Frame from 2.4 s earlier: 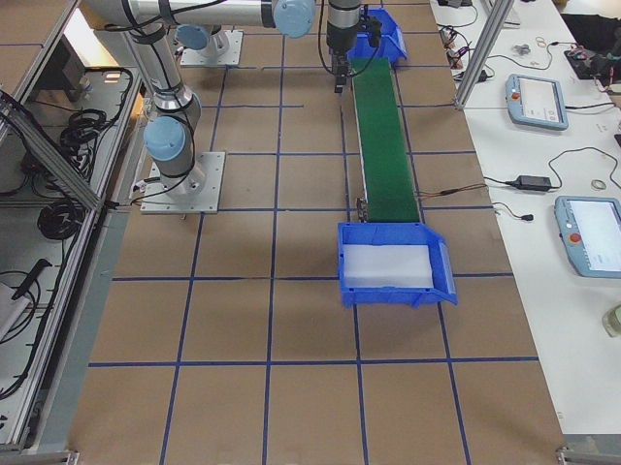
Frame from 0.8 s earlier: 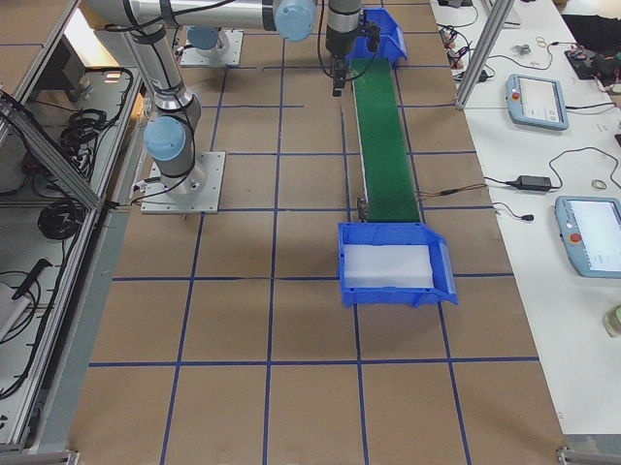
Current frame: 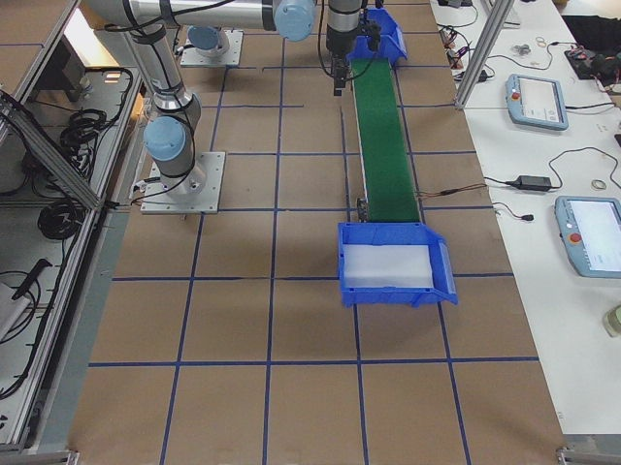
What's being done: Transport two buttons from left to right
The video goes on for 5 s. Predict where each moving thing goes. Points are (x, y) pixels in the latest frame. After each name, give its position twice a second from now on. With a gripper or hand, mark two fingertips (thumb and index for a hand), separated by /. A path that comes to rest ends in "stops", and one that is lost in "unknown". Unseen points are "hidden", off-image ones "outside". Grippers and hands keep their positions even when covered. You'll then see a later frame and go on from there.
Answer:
robot's left gripper: (352, 24)/(352, 35) (352, 28)/(352, 35) (356, 21)/(357, 26) outside/(366, 5) (369, 26)/(371, 31) (371, 41)/(372, 47) (369, 44)/(370, 50) (369, 37)/(372, 46) (371, 7)/(375, 18) (369, 13)/(372, 24) (369, 22)/(371, 32)

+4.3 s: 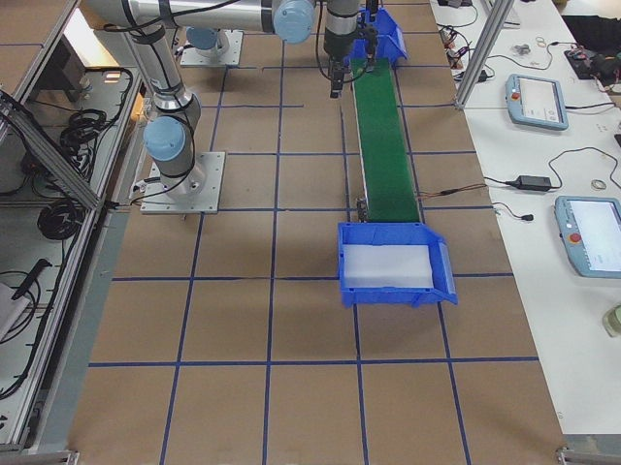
red push button: (371, 62) (371, 64) (371, 65) (372, 67) (372, 69) (372, 71) (373, 73) (373, 75) (373, 78) (373, 80) (374, 83)
robot's left gripper: (369, 7)/(373, 18) (368, 20)/(371, 30) (370, 23)/(372, 33) (372, 26)/(374, 36) (372, 29)/(374, 38) (373, 33)/(375, 37) (371, 12)/(372, 16) outside outside outside outside

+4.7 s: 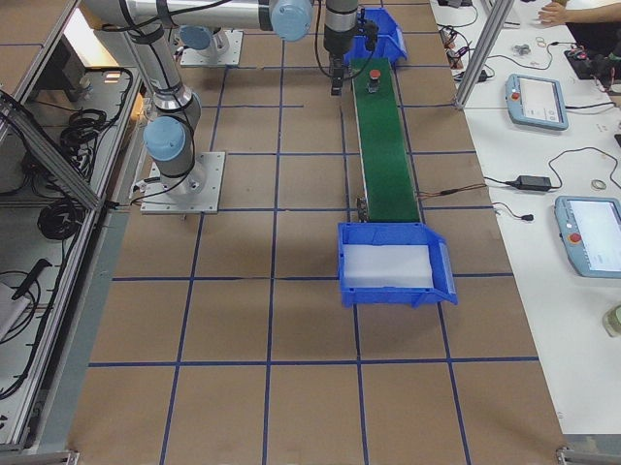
red push button: (374, 81) (374, 84) (374, 86) (375, 88) (375, 91) (375, 93) (376, 96) (376, 98) (377, 101) (377, 104) (378, 107)
person's hand: (548, 5)/(540, 11) (534, 8)/(526, 14) (520, 11)/(512, 18) (513, 13)/(505, 19) (513, 13)/(505, 19) (513, 13)/(505, 19) (513, 13)/(505, 19) (513, 10)/(505, 16) (514, 7)/(506, 12) (515, 3)/(508, 8) (515, 2)/(508, 6)
robot's left gripper: outside outside (369, 18)/(370, 22) (379, 41)/(380, 45) (374, 48)/(375, 52) (372, 44)/(375, 53) (363, 16)/(365, 28) outside outside stops

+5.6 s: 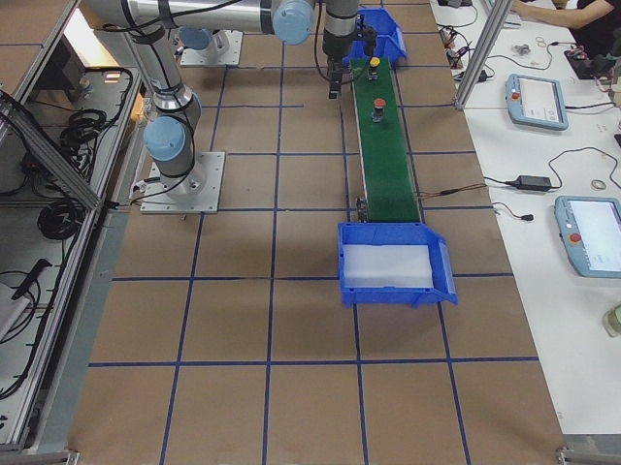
red push button: (378, 110) (379, 113) (379, 115) (380, 118) (380, 121) (381, 124) (381, 127) (381, 130) (382, 133) (382, 136) (382, 140)
yellow push button: (374, 69) (374, 71) (374, 74) (375, 76) (375, 79) (375, 81) (375, 83) (376, 86) (377, 88) (377, 90) hidden
person's hand: (515, 2)/(508, 6) (516, 2)/(509, 6) (516, 2)/(509, 6) (517, 2)/(510, 5) (520, 1)/(513, 4) (525, 2)/(519, 6) (531, 3)/(524, 8) stops
robot's right gripper: (331, 77)/(333, 97) (331, 77)/(333, 97) (331, 77)/(332, 97) (331, 77)/(332, 97) (331, 77)/(332, 97) (331, 77)/(333, 97) (331, 76)/(333, 96) (331, 76)/(333, 96) (334, 80)/(336, 100) (357, 107)/(359, 129) (378, 137)/(382, 159)

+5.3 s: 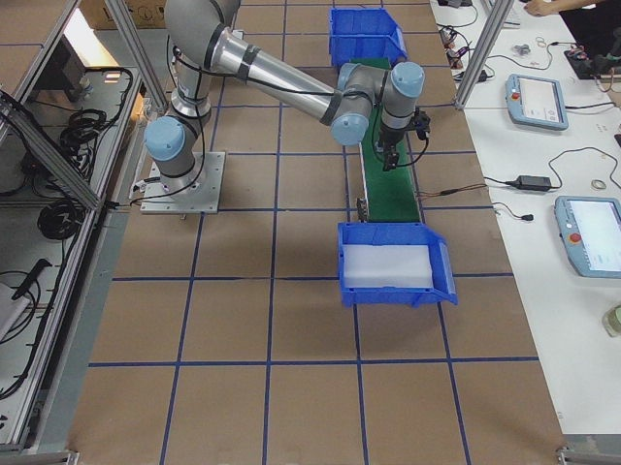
red push button: (382, 142) (383, 145) (383, 148) (383, 152) (384, 155) (384, 157) (385, 160) (385, 164) (386, 167) (390, 167) (395, 166)
robot's right gripper: (382, 146)/(386, 169) (383, 148)/(387, 171) (385, 147)/(389, 169) (384, 144)/(388, 167) (384, 142)/(389, 165) (383, 143)/(387, 165) (385, 143)/(389, 166) (384, 146)/(388, 169) (384, 151)/(388, 172) (387, 158)/(389, 168) (394, 158)/(396, 168)

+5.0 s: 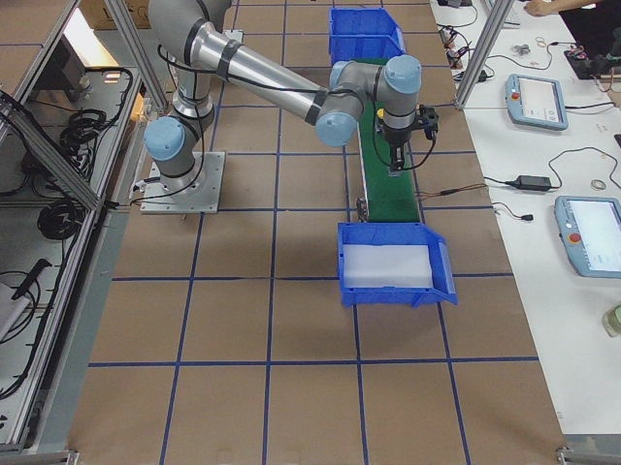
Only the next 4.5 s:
red push button: (395, 166) (388, 198) (380, 231) (374, 258) (373, 267) (372, 276) stops
yellow push button: (381, 119) (382, 122) (383, 125) (383, 128) (384, 131) (384, 133) (384, 135) (385, 138) (386, 141) (386, 144)
person's hand: (532, 3)/(525, 8) (533, 3)/(527, 7) (535, 2)/(528, 6) (536, 2)/(530, 6) (536, 2)/(530, 6) (536, 2)/(530, 6) (577, 12)/(570, 18) (591, 10)/(583, 17) outside outside
robot's right gripper: (394, 158)/(396, 168) (374, 186)/(375, 197) (361, 217)/(363, 229) (376, 252)/(378, 264) (373, 263)/(374, 274) (370, 263)/(371, 276) (372, 245)/(373, 274) (366, 205)/(369, 234) (372, 150)/(378, 175) (377, 130)/(382, 152)

